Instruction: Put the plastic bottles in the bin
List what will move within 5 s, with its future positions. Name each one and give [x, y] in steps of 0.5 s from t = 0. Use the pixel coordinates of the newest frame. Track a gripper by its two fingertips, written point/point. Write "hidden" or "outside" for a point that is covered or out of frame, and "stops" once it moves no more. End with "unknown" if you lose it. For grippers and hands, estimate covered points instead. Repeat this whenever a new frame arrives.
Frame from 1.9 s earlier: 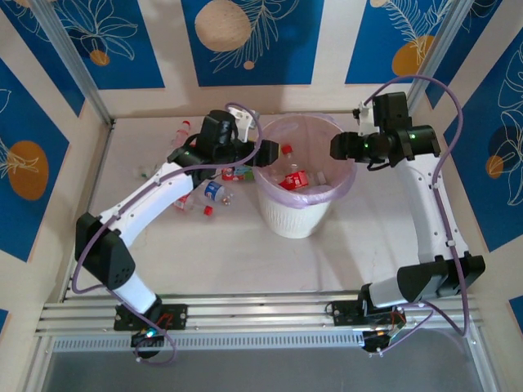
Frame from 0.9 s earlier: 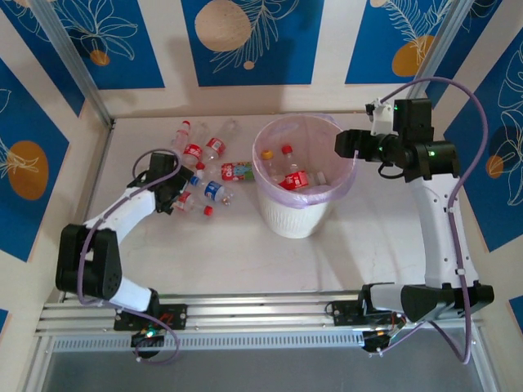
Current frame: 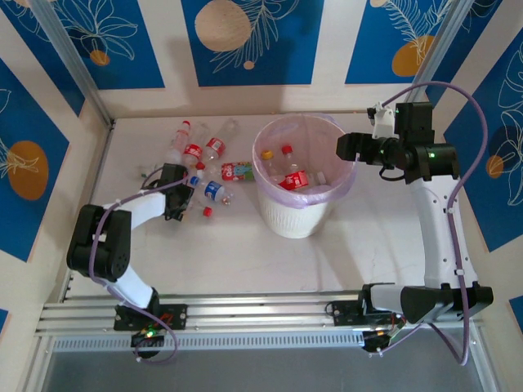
clear bottle with red label and red cap: [182, 200] [174, 185] [197, 165] [210, 155] [213, 154] [212, 151] [264, 108] [289, 126] [293, 155] [290, 163] [289, 170]
robot's left gripper: [180, 211]/[187, 195] [172, 187]/[183, 176] [199, 164]/[211, 165] [216, 161]/[222, 167] [221, 162]/[226, 168] [217, 161]/[226, 175] [209, 170]/[221, 185] [194, 175]/[212, 170] [185, 193]/[200, 177] [190, 205]/[204, 184] [196, 200]/[208, 180]
robot's right gripper: [341, 146]/[365, 148] [332, 143]/[357, 142] [237, 145]/[258, 133] [213, 132]/[234, 124] [203, 130]/[219, 126] [204, 126]/[217, 122] [252, 79]/[267, 74] [305, 95]/[322, 92] [283, 138]/[297, 135] [274, 158]/[291, 154] [274, 154]/[296, 148]

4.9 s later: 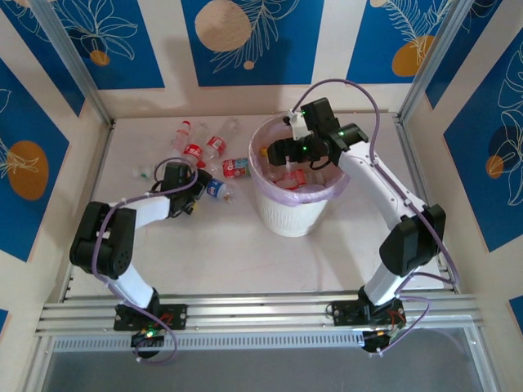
small bottle with blue label: [214, 189] [211, 192] [208, 196] [202, 167] [201, 163] [201, 159] [201, 156] [200, 154] [222, 126] [273, 126] [297, 154]
robot's left gripper: [195, 201]/[208, 181] [199, 198]/[208, 181] [195, 199]/[203, 186] [187, 162]/[199, 154] [190, 159]/[202, 154] [188, 155]/[198, 149] [187, 153]/[197, 146] [182, 155]/[198, 142] [161, 153]/[173, 137] [158, 170]/[170, 150] [151, 178]/[165, 156]
robot's right gripper: [272, 157]/[294, 152] [286, 142]/[310, 135] [281, 154]/[303, 146] [238, 170]/[258, 152] [202, 178]/[222, 158] [201, 179]/[219, 163] [200, 179]/[218, 165] [201, 174]/[214, 164] [212, 146]/[226, 136] [282, 138]/[300, 132] [295, 171]/[313, 166]

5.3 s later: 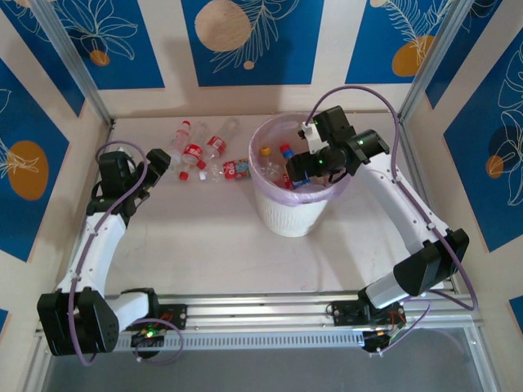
clear bottle with green neck band: [160, 172] [160, 172] [160, 172] [160, 172] [159, 175] [157, 177] [157, 170] [170, 154] [188, 140] [190, 139] [193, 135]
robot's left gripper: [150, 179]/[165, 158] [149, 182]/[164, 161] [150, 190]/[166, 169] [152, 177]/[163, 154] [157, 182]/[163, 163] [155, 185]/[159, 170] [153, 186]/[159, 172] [165, 155]/[170, 143] [187, 143]/[188, 132] stops
robot's right gripper: [294, 172]/[317, 165] [289, 162]/[305, 158] [283, 169]/[298, 165] [294, 158]/[316, 152] [304, 163]/[326, 157] [305, 163]/[327, 157] [297, 167]/[319, 160] [246, 165]/[268, 149] [206, 157]/[231, 144] [192, 148]/[216, 139] [194, 150]/[208, 146]

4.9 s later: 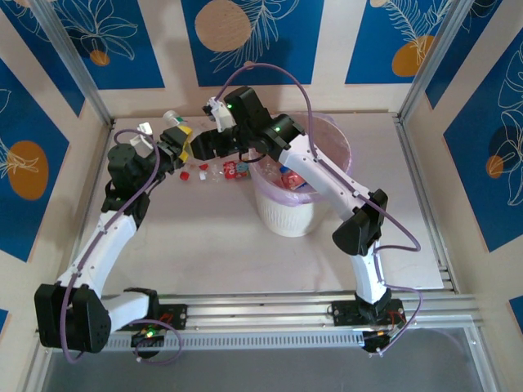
clear bottle with green neck band: [190, 139] [205, 121] [223, 111] [257, 134] [291, 157] [294, 160] [288, 161] stops
robot's left gripper: [190, 141]/[190, 131] [185, 148]/[183, 127] [174, 158]/[176, 138] [211, 152]/[228, 141] [244, 153]/[264, 152] [248, 153]/[265, 152] [249, 153]/[266, 152] [249, 152]/[266, 152] [249, 152]/[265, 152] [247, 149]/[267, 148] [207, 119]/[233, 119]
robot's right gripper: [194, 150]/[209, 146] [195, 147]/[208, 142] [239, 119]/[255, 113] [304, 157]/[321, 153] [301, 175]/[317, 171] [293, 173]/[308, 169] [291, 163]/[313, 156] [289, 155]/[303, 151] [294, 167]/[309, 164] [301, 150]/[318, 146] [303, 138]/[327, 135]

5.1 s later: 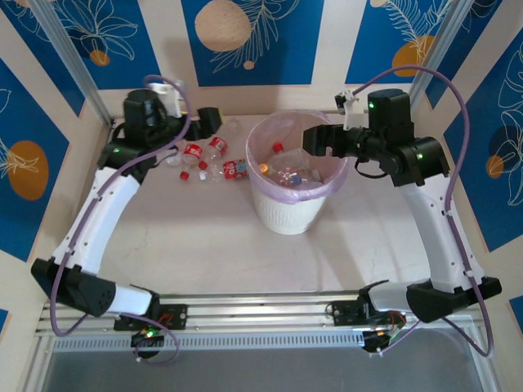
frosted white bottle with red cap: [179, 144] [179, 144] [179, 144] [177, 144] [170, 137] [162, 115] [200, 115] [230, 113] [256, 104] [284, 99] [312, 117]
robot's left gripper: [193, 116]/[220, 115] [163, 135]/[189, 126] [160, 141]/[183, 132] [164, 155]/[184, 148] [166, 158]/[180, 154] [159, 137]/[170, 133] [196, 138]/[205, 137] [230, 150]/[236, 153] [226, 148]/[240, 153] [222, 146]/[236, 148] [238, 147]/[261, 150]
robot's right gripper: [305, 138]/[328, 135] [305, 148]/[332, 144] [316, 151]/[346, 148] [318, 152]/[348, 149] [324, 154]/[354, 151] [312, 153]/[340, 150] [245, 135]/[269, 128] [217, 119]/[239, 114] [224, 118]/[234, 116] [280, 81]/[289, 79] [304, 108]/[314, 103]

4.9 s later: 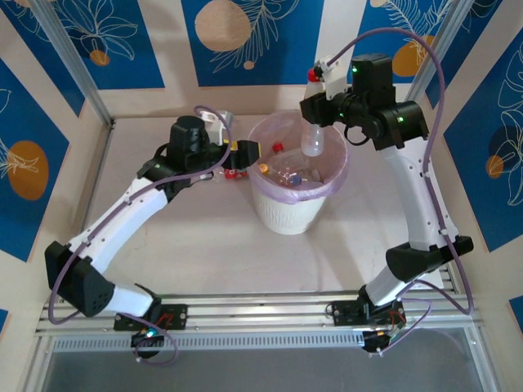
small bottle with blue label: [294, 180] [294, 180] [296, 179] [296, 178] [300, 176] [305, 172] stops
clear bottle with green neck band: [287, 162] [287, 162] [284, 161] [283, 160] [280, 161] [274, 159] stops
frosted white bottle with red cap: [313, 114] [307, 137] [308, 149] [314, 151] [314, 160] [311, 158] stops
robot's left gripper: [236, 146]/[259, 148] [238, 149]/[261, 152] [238, 149]/[261, 152] [238, 149]/[261, 152] [239, 149]/[262, 152] [238, 149]/[262, 152] [208, 126]/[236, 130] [205, 145]/[226, 144] [211, 166]/[230, 165] [213, 185]/[230, 184] [222, 187]/[236, 187]
robot's right gripper: [304, 104]/[314, 99] [296, 130]/[304, 124] [287, 144]/[305, 125] [299, 120]/[307, 116] [290, 140]/[296, 137] [296, 126]/[309, 120] [310, 130]/[331, 125] [318, 145]/[340, 142] [319, 150]/[342, 148] stops

